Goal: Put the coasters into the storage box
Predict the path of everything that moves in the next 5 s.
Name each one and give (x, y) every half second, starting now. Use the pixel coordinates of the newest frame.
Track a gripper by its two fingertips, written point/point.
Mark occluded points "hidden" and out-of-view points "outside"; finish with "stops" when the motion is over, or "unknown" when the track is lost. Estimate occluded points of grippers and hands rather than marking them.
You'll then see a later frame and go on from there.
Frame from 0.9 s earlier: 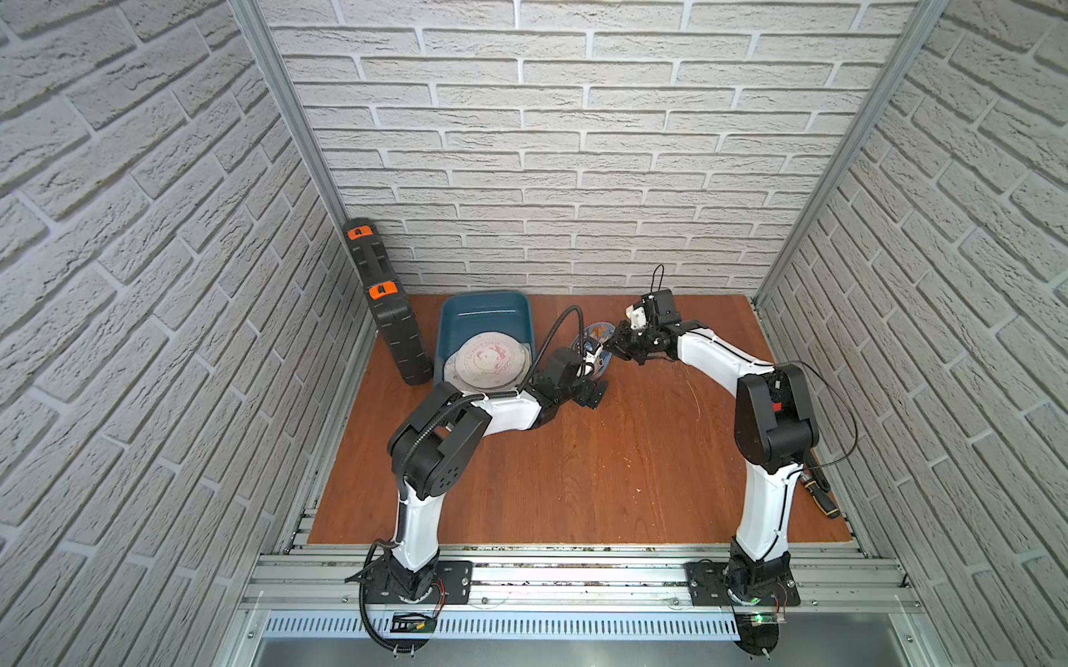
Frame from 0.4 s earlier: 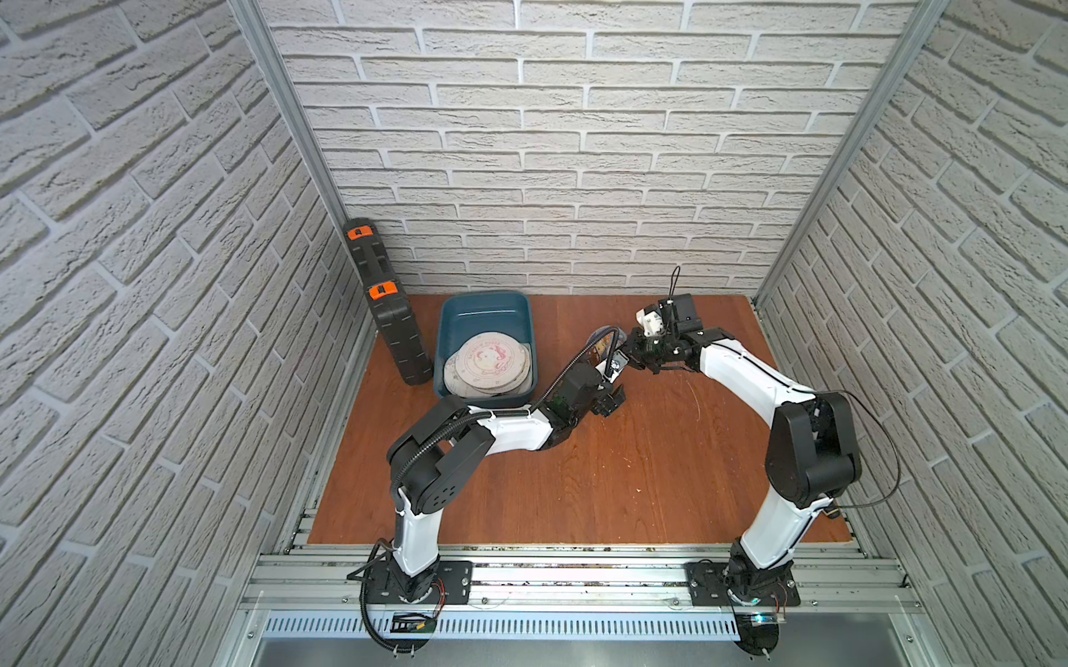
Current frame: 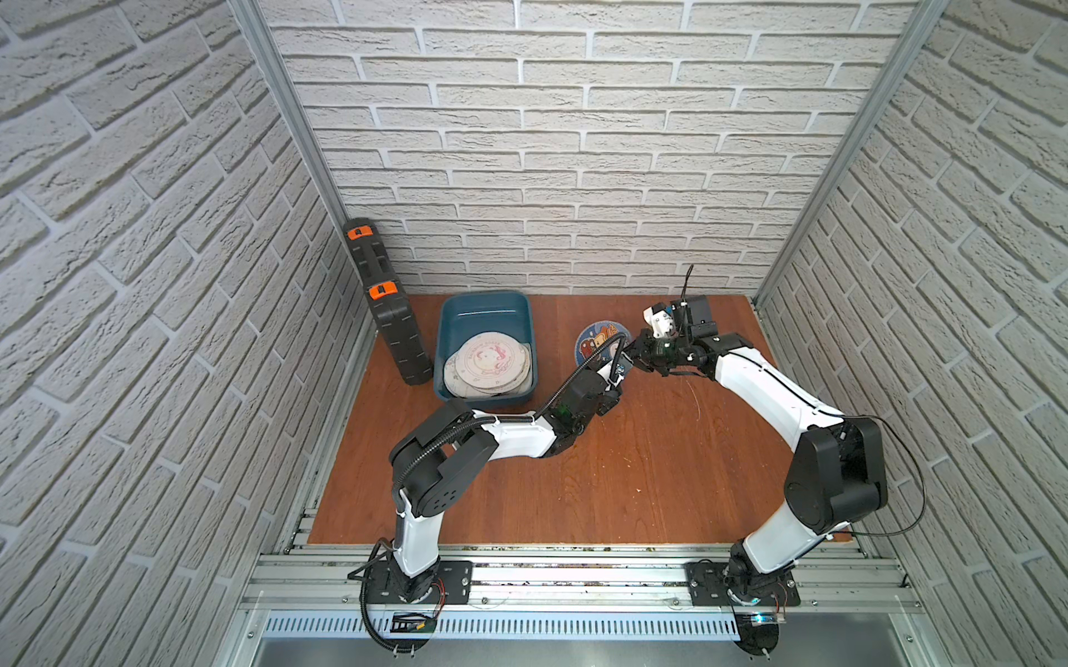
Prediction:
blue cartoon coaster: (602, 345) (599, 348) (613, 366) (576, 352) (535, 310) (515, 324) (508, 352) (499, 358) stops
robot's left gripper: (599, 362)/(616, 377) (603, 369)/(604, 370) (591, 363)/(592, 364) (553, 336)/(555, 337) (490, 293)/(492, 294) (490, 343)/(492, 344) (486, 374)/(488, 374) (464, 368)/(501, 378) (451, 376)/(493, 383) (417, 395)/(460, 395) (395, 397)/(438, 391)
robot's right gripper: (618, 356)/(619, 356) (619, 358)/(620, 359) (618, 365)/(621, 367) (618, 366)/(629, 372) (622, 374)/(633, 380) (620, 381)/(632, 387) (620, 385)/(631, 391) (637, 384)/(654, 390) (663, 376)/(705, 379) (668, 372)/(708, 368) (675, 377)/(717, 373)

